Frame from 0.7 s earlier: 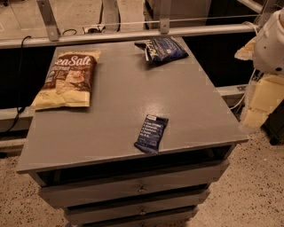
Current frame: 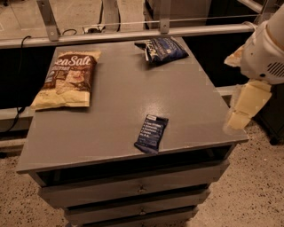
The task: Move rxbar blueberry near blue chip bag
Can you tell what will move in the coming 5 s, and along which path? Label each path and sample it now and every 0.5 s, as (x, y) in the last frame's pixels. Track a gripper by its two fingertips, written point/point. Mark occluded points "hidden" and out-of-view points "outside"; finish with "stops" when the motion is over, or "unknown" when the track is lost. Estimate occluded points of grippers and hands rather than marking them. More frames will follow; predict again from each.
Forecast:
blue rxbar blueberry bar: (152, 134) (152, 134) (152, 134) (152, 134) (152, 134) (151, 132) (151, 128) (156, 122) (165, 111) (174, 100) (178, 94)
robot gripper with yellow fingers: (228, 131)/(225, 62) (199, 138)/(206, 75) (170, 145)/(187, 87) (148, 152)/(171, 97) (140, 155)/(162, 102) (138, 147)/(152, 116) (140, 138)/(147, 123) (144, 130)/(151, 117) (156, 112)/(160, 103) (167, 96)/(170, 88) (171, 90)/(173, 82)

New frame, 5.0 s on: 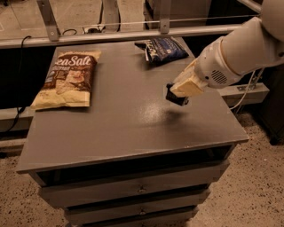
blue rxbar blueberry bar: (178, 94) (177, 86) (174, 74) (163, 71) (162, 64) (166, 55) (171, 50) (176, 53) (177, 56) (177, 60) (176, 64)
robot gripper with yellow fingers: (171, 90)/(173, 82) (172, 81)/(174, 75) (170, 68)/(173, 62) (159, 66)/(161, 59) (158, 58)/(161, 51) (163, 50)/(166, 43) (169, 46)/(171, 39) (173, 50)/(174, 43) (173, 54)/(175, 47) (174, 59)/(176, 47) (176, 66)/(183, 39)

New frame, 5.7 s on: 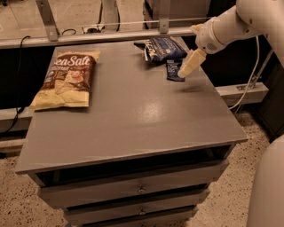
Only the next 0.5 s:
robot gripper with yellow fingers: (180, 75)/(191, 28) (197, 69)/(211, 20)

